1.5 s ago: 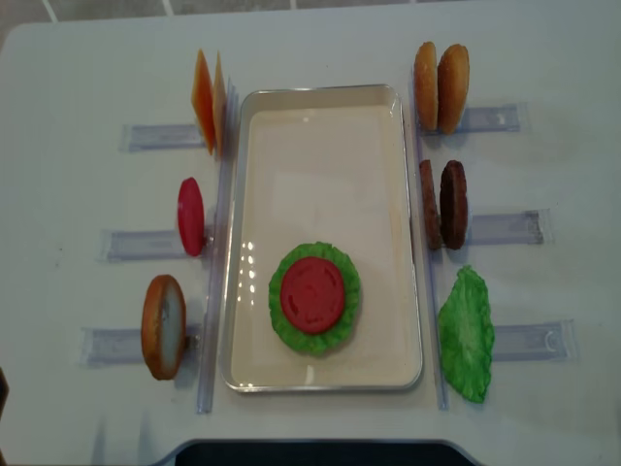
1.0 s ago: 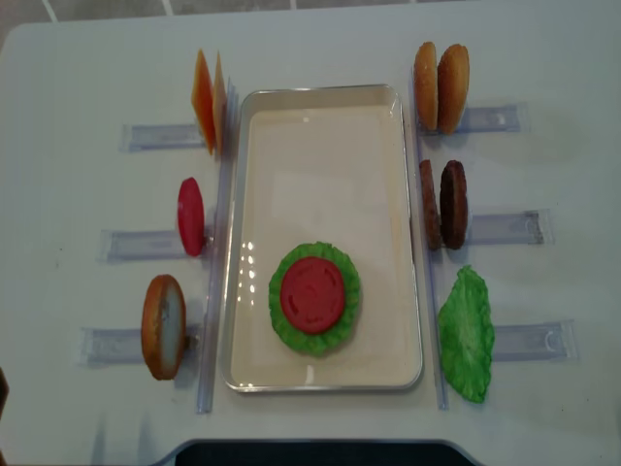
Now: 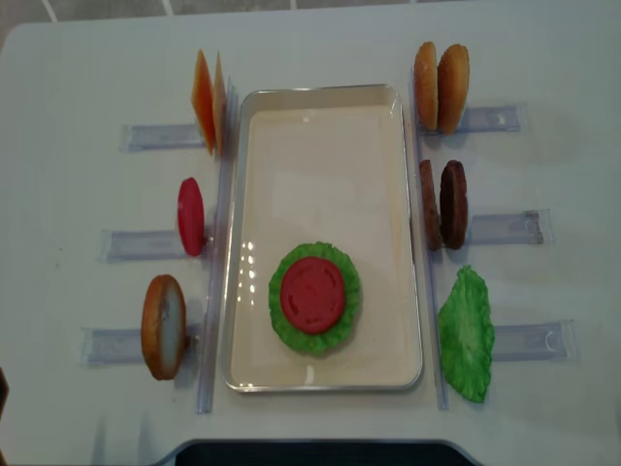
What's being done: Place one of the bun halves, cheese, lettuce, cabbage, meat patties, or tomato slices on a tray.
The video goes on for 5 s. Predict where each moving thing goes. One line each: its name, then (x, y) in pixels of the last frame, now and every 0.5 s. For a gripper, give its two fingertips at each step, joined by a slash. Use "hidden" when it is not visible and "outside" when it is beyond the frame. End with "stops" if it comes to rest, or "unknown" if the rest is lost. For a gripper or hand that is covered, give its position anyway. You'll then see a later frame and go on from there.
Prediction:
black right gripper: outside outside outside outside outside (545, 179)/(604, 179) (464, 181)/(524, 182) (397, 189)/(460, 189) (386, 197)/(447, 194) (386, 204)/(445, 200) (390, 204)/(448, 200)

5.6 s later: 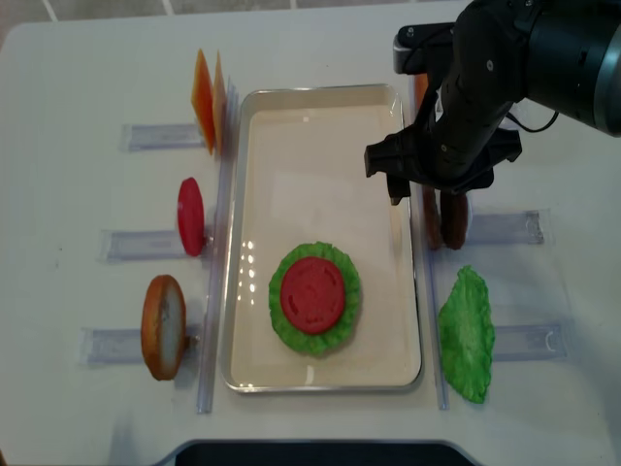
brown meat patty: (430, 205) (430, 205) (431, 202) (436, 192) (441, 181) (412, 184) (341, 204) (302, 242) (302, 284) (302, 297) (303, 299)
black right gripper: (395, 204)/(451, 200) (400, 210)/(447, 206) (407, 211)/(444, 207) (420, 194)/(447, 192) (434, 177)/(450, 176) (411, 176)/(421, 178) (342, 196)/(349, 201) (303, 233)/(310, 240) (300, 274)/(310, 280) (301, 286)/(310, 292) (299, 285)/(317, 295)

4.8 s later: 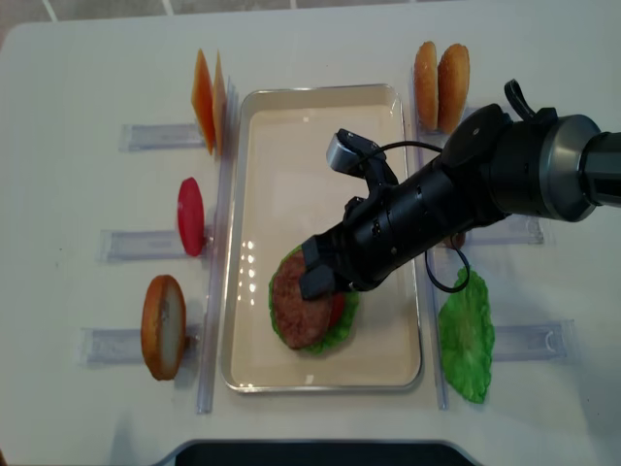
black right gripper: (302, 287)/(310, 293) (297, 281)/(330, 295) (379, 244)/(409, 255) (460, 207)/(488, 214) (568, 200)/(592, 201) outside outside outside outside outside outside

